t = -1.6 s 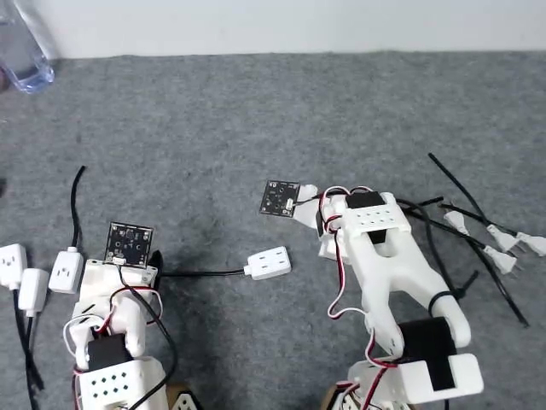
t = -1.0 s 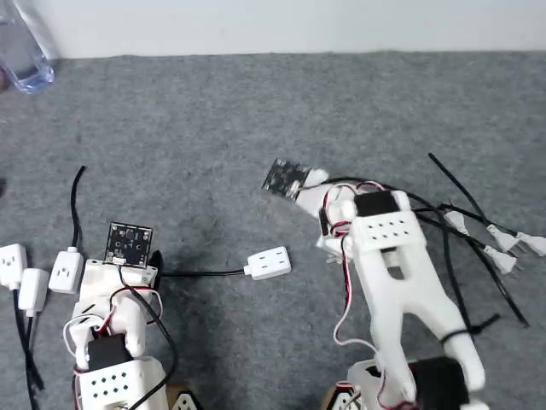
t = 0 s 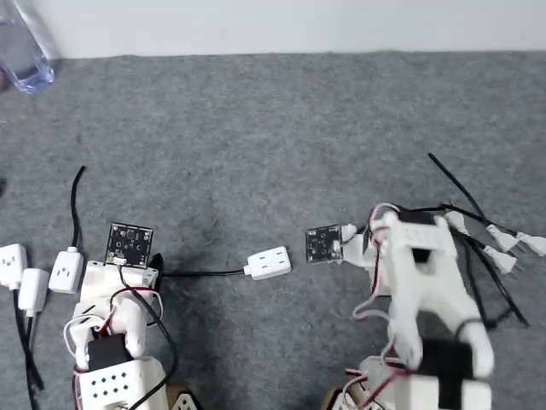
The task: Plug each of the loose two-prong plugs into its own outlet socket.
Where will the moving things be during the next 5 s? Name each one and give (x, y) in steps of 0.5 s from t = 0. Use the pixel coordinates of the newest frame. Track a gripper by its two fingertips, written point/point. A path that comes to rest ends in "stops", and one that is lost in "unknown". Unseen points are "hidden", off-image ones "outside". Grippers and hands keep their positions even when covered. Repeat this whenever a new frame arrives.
right gripper: (381, 280)/(381, 258) (372, 272)/(369, 250) (364, 264)/(357, 242) (353, 256)/(347, 236) (354, 256)/(350, 236) (361, 263)/(356, 242) (363, 267)/(357, 244) (363, 270)/(357, 246) (367, 272)/(361, 248) (365, 271)/(359, 248) (356, 259)/(349, 237)

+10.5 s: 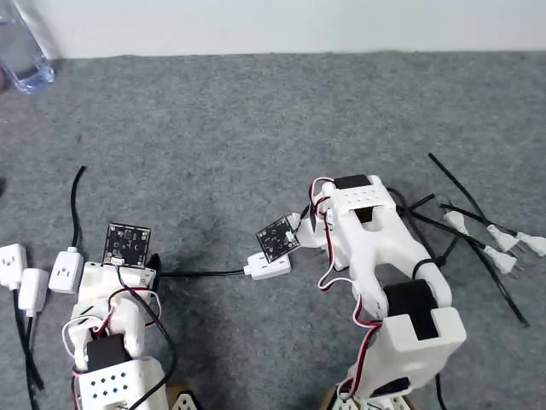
white two-prong plug with black cord: (341, 244) (341, 244) (342, 244) (344, 245) (345, 247) (345, 248) (342, 248) (338, 249) (334, 249) (327, 254) (320, 259)
left gripper: (152, 255)/(157, 254) (152, 255)/(157, 254) (152, 255)/(157, 254) (152, 255)/(157, 254) (152, 255)/(157, 254) (152, 255)/(157, 254) (152, 255)/(157, 254) (152, 255)/(157, 254) (152, 255)/(157, 254) (128, 234)/(140, 231) (104, 213)/(124, 208)
right gripper: (346, 259)/(335, 238) (346, 259)/(335, 238) (350, 259)/(339, 238) (351, 258)/(341, 238) (349, 259)/(341, 242) (347, 257)/(341, 245) (344, 257)/(338, 245) (340, 257)/(335, 245) (335, 256)/(331, 244) (323, 260)/(322, 248) (311, 264)/(312, 252)

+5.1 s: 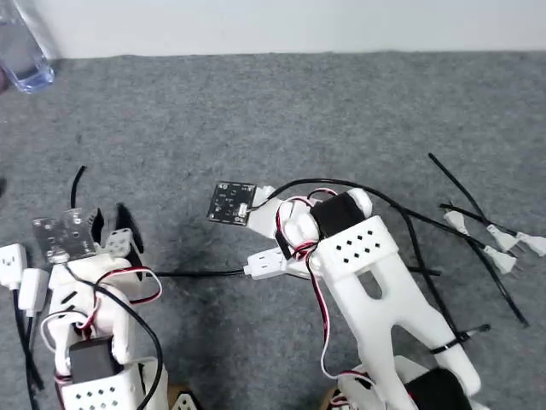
white two-prong plug with black cord: (319, 260) (317, 261) (311, 248) (325, 251) (320, 252) (309, 253) (304, 255) (312, 258) (322, 258) (324, 256) (328, 255)
left gripper: (99, 208)/(120, 203) (179, 208)/(185, 208) (211, 199)/(218, 195) (241, 218)/(252, 211) (260, 235)/(271, 229) (264, 243)/(276, 238) (265, 247)/(278, 243) (265, 247)/(278, 244) (264, 245)/(277, 241) (264, 242)/(276, 238) (264, 239)/(277, 231)
right gripper: (309, 265)/(311, 253) (307, 264)/(311, 253) (301, 249)/(309, 239) (316, 255)/(322, 244) (311, 257)/(316, 246) (301, 258)/(305, 247) (296, 260)/(300, 249) (302, 263)/(306, 252) (311, 262)/(314, 251) (311, 259)/(314, 248) (313, 257)/(308, 237)

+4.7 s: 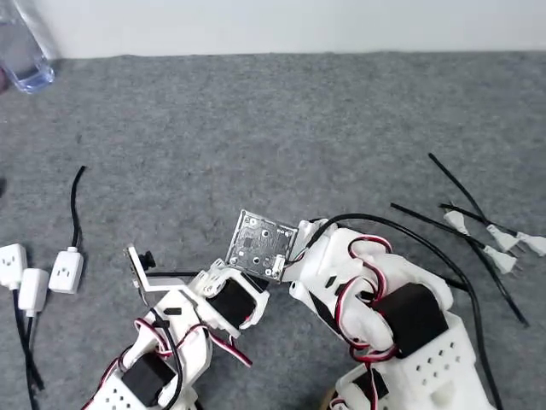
white two-prong plug with black cord: (324, 255) (331, 255) (336, 248) (340, 243) hidden hidden (280, 251) (278, 253) (276, 255) (277, 258) (279, 261)
left gripper: (264, 242)/(276, 237) (264, 237)/(277, 226) (221, 218)/(230, 211) (175, 213)/(181, 209) (129, 255)/(134, 255) (126, 264)/(131, 264) (123, 273)/(128, 273) stops
right gripper: (311, 259)/(315, 248) (315, 256)/(304, 231) (322, 252)/(320, 234) (327, 247)/(331, 235) (319, 241)/(320, 229) (302, 248)/(300, 236) (284, 255)/(281, 243) (279, 258)/(276, 246) (276, 260)/(274, 249) (277, 262)/(274, 251) (280, 265)/(276, 254)

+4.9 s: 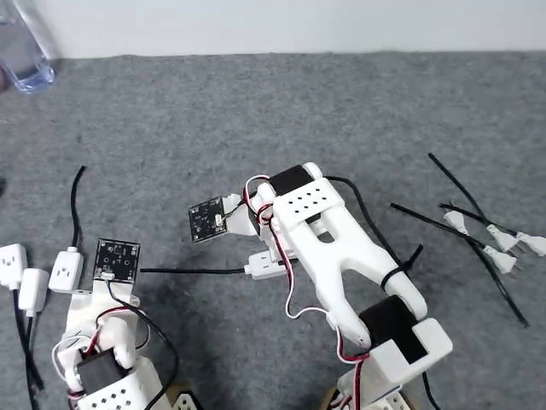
white outlet socket with black cord: (264, 265) (270, 268) (270, 268) (270, 268) (270, 268) (268, 267) (268, 268) (269, 272) (277, 264) (290, 222) (303, 165)
right gripper: (278, 265)/(275, 254) (286, 266)/(282, 255) (287, 269)/(283, 257) (285, 269)/(282, 256) (284, 268)/(281, 255) (272, 275)/(268, 255) (270, 282)/(265, 259) (276, 285)/(270, 263) (286, 273)/(282, 254) (296, 233)/(299, 214) (303, 183)/(315, 169)

